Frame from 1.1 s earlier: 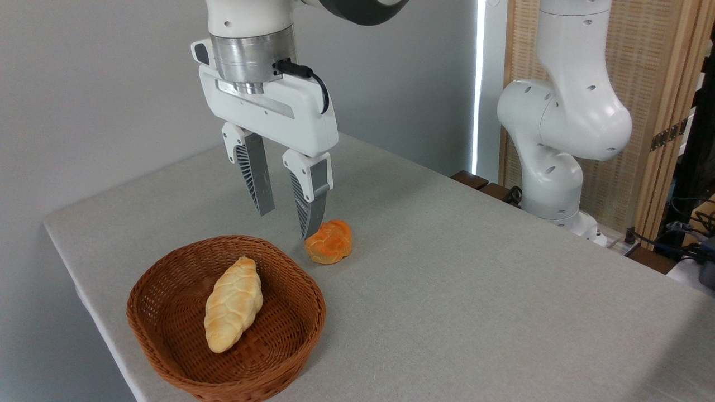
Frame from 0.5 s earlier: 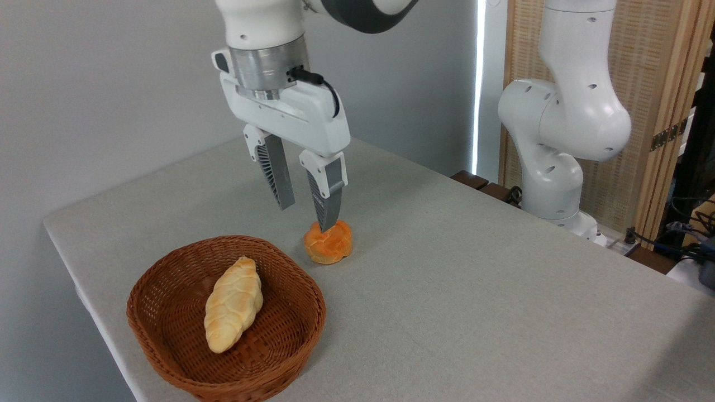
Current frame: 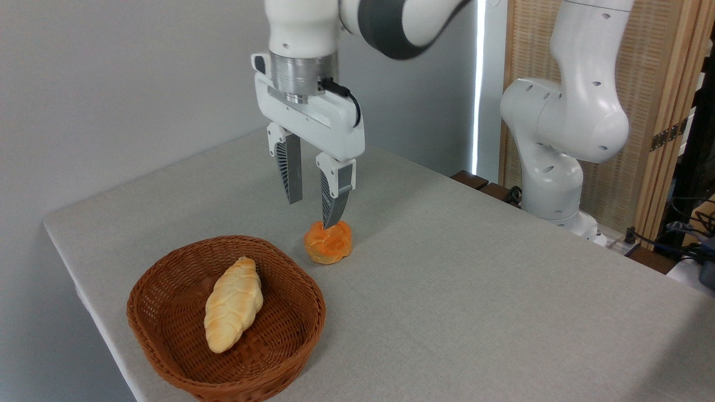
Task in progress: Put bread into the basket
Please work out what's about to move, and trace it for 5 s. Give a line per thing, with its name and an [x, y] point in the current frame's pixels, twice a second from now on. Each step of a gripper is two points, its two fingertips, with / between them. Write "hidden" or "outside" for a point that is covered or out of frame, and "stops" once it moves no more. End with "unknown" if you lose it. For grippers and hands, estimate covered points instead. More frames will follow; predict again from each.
round orange bread bun: [328, 241] [328, 241] [328, 241] [328, 241] [328, 241] [327, 241] [327, 241] [317, 236] [298, 219] [259, 211] [231, 234]
robot gripper: [296, 201]/[327, 227] [307, 204]/[333, 231] [313, 215]/[338, 240] [314, 221]/[338, 246] [314, 226]/[336, 249] [315, 228]/[334, 247] [316, 230]/[332, 245] [309, 225]/[322, 237] [290, 207]/[303, 219] [253, 198]/[266, 211] [223, 218]/[239, 234]

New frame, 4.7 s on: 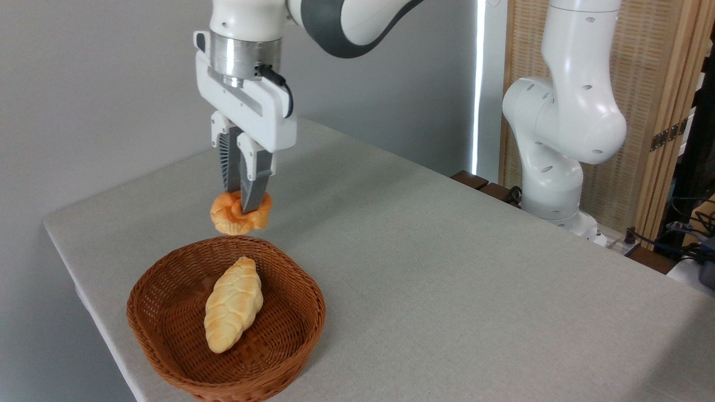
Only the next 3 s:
round orange bread bun: [240, 212] [224, 248] [208, 271] [197, 274] [189, 282] [179, 296] [168, 309]
robot gripper: [234, 198]/[248, 212] [217, 232]/[233, 248] [201, 252]/[218, 270] [184, 247]/[206, 270] [182, 234]/[212, 261] [207, 223]/[241, 250] [232, 213]/[271, 238]

